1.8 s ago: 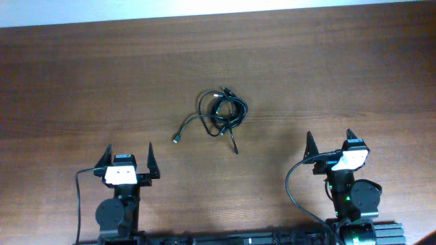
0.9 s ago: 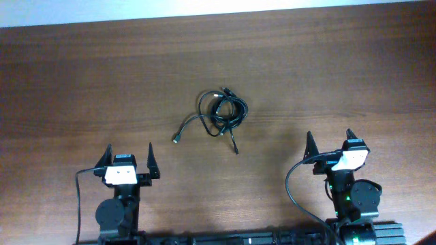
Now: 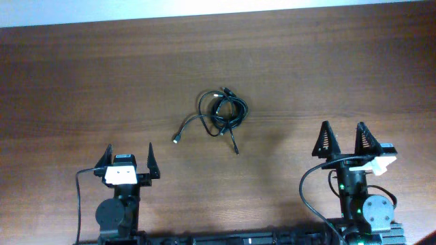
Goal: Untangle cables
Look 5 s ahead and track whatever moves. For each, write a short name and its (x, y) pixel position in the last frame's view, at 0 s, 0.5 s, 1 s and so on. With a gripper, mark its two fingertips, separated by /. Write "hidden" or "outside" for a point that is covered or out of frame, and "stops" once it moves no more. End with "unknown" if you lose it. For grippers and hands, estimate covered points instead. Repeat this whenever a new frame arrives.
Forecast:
thin black cable with silver plug: (223, 112) (223, 112) (223, 112) (221, 117) (218, 122) (215, 127) (217, 127) (217, 127) (217, 120) (217, 112) (217, 123)
thin black cable: (215, 117) (215, 117) (215, 117) (213, 120) (211, 123) (209, 126) (212, 127) (212, 127) (212, 119) (213, 110) (218, 124)
thick black cable: (230, 110) (230, 110) (230, 110) (224, 111) (219, 112) (213, 114) (215, 115) (215, 115) (216, 106) (217, 98) (215, 109)
robot's left gripper: (112, 145)/(150, 143) (112, 145)/(150, 143) (112, 145)/(150, 143) (112, 145)/(150, 143) (112, 145)/(150, 143) (110, 143)/(148, 141) (112, 122)/(152, 125) (169, 129)/(176, 108) (195, 112)/(196, 97) (171, 112)/(172, 110) (176, 106)/(189, 117)
robot's right gripper: (326, 122)/(359, 123) (303, 101)/(337, 87) (270, 95)/(290, 97) (235, 105)/(254, 97) (241, 105)/(241, 105) (219, 102)/(219, 102) (218, 103)/(218, 103) (218, 104)/(218, 104) (206, 116)/(206, 116) (223, 91)/(223, 91) (218, 100)/(218, 100)

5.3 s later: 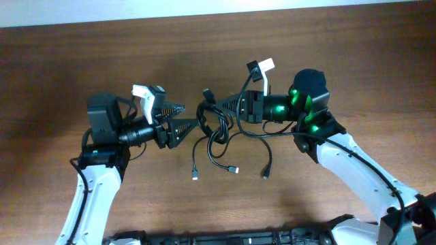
thin black cable with silver plug: (217, 132) (217, 122) (204, 119) (191, 116) (177, 113) (182, 113) (187, 112) (189, 112) (183, 111) (188, 111) (205, 111)
thin black cable: (222, 136) (221, 128) (211, 125) (201, 123) (190, 120) (193, 124) (196, 128) (198, 130) (195, 129) (196, 133) (210, 133)
thick black cable: (214, 118) (215, 110) (199, 107) (183, 105) (168, 103) (174, 103) (181, 104) (185, 104) (178, 103) (184, 102) (203, 101)
robot's left gripper: (185, 108)/(197, 122) (177, 102)/(199, 117) (183, 104)/(201, 117) (195, 110)/(204, 119) (160, 114)/(161, 112) (164, 116)/(165, 115) (177, 117)/(178, 116) (179, 108)/(180, 107) (174, 115)/(175, 113) (172, 102)/(174, 101) (206, 112)/(207, 113)
robot's right gripper: (218, 104)/(218, 104) (220, 93)/(220, 93) (212, 94)/(212, 94) (202, 112)/(202, 112) (197, 124)/(219, 111) (192, 142)/(211, 111) (193, 149)/(195, 148) (193, 163)/(214, 139) (184, 147)/(206, 120) (181, 148)/(181, 148) (207, 121)/(207, 121)

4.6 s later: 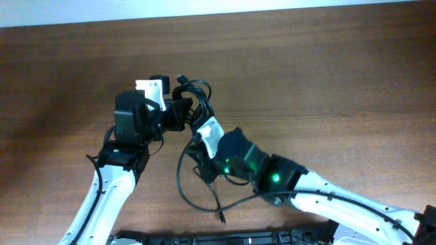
thin black cable with silver plug: (198, 112) (208, 111) (217, 117) (213, 114) (223, 119) (236, 125) (238, 120) (230, 115) (219, 111) (218, 119) (219, 120)
thin black cable: (202, 137) (212, 131) (217, 132) (214, 132) (224, 135) (237, 136) (236, 131) (227, 126) (218, 122) (219, 131) (220, 132)
thick black cable: (195, 100) (206, 101) (214, 110) (209, 110) (219, 117) (228, 127) (230, 124) (226, 120) (220, 118) (232, 119) (233, 121)
robot's left gripper: (188, 100)/(190, 100) (208, 115)/(209, 116) (200, 108)/(201, 109) (222, 119)/(223, 120) (216, 117)/(218, 118) (236, 148)/(236, 150) (229, 112)/(230, 113) (237, 134)/(237, 135) (204, 113)/(205, 114) (207, 132)/(208, 132) (190, 132)/(191, 131)
robot's right gripper: (186, 150)/(186, 150) (216, 112)/(217, 112) (236, 91)/(258, 86) (210, 80)/(222, 81) (203, 95)/(215, 93) (296, 62)/(312, 82) (257, 92)/(275, 85) (299, 79)/(326, 90) (234, 105)/(252, 120) (213, 83)/(227, 103) (209, 108)/(226, 129)

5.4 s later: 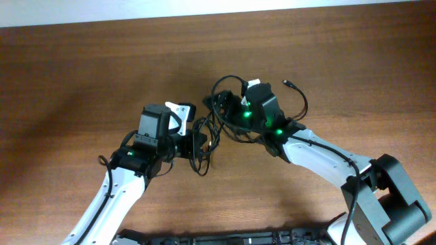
thin black cable with silver plug: (219, 121) (268, 115) (277, 112) (243, 90) (237, 56) (371, 72) (428, 112) (425, 137) stops
thin black cable: (220, 133) (253, 133) (271, 129) (267, 125) (267, 122) (269, 122) (269, 122) (268, 122) (268, 122) (264, 117) (254, 72)
thick black cable: (235, 122) (247, 134) (271, 122) (260, 108) (256, 99) (256, 97) (255, 97) (253, 97) (253, 97) (253, 97) (245, 93)
robot's left gripper: (204, 137)/(205, 138) (171, 128)/(171, 128) (150, 130)/(178, 123) (171, 119)/(194, 111) (222, 120)/(247, 117) (217, 127)/(224, 124) (212, 125)/(236, 116) (212, 125)/(236, 116) (212, 125)/(236, 116) (212, 125)/(235, 117) (200, 126)/(224, 115)
robot's right gripper: (205, 102)/(218, 114) (260, 99)/(260, 99) (287, 112)/(312, 121) (215, 72)/(215, 72) (226, 9)/(226, 9) outside outside outside (303, 69)/(333, 74) (277, 108)/(277, 108) (316, 28)/(316, 28)

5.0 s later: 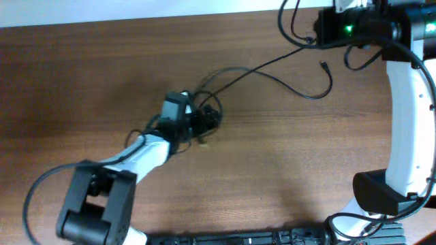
thin black cable: (254, 72) (330, 52) (417, 37) (407, 36) (407, 41) stops
thick black cable: (245, 93) (232, 99) (231, 99) (231, 99) (231, 99) (231, 99) (231, 99) (226, 104) (214, 107) (212, 108) (200, 114)
robot's left gripper: (200, 126)/(224, 115) (156, 119)/(180, 105) (156, 125)/(180, 110) (156, 125)/(180, 110) (157, 125)/(180, 110) (156, 125)/(180, 110) (157, 128)/(181, 113) (157, 128)/(181, 113) (138, 129)/(158, 109) stops
robot's right gripper: (316, 28)/(316, 28) outside outside (387, 43)/(418, 49) (401, 16)/outside (277, 67)/(309, 57) (319, 86)/(337, 91) (317, 90)/(318, 90) (218, 101)/(236, 89) (263, 118)/(277, 111) (209, 117)/(210, 117)

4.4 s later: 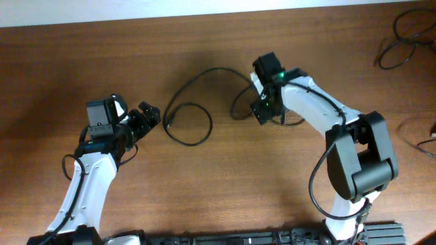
thick black cable: (214, 107) (202, 113) (191, 119) (193, 121) (243, 102) (269, 72) (310, 71) (317, 71) (332, 71) stops
robot's right gripper: (262, 116)/(281, 105) (222, 110)/(222, 110) (195, 131)/(216, 122) (228, 116)/(228, 116) (251, 110)/(265, 107) (312, 29)/(312, 29) (337, 64)/(368, 67) (269, 92)/(288, 83) (313, 90)/(313, 90) (352, 76)/(377, 80) (354, 62)/(354, 62)

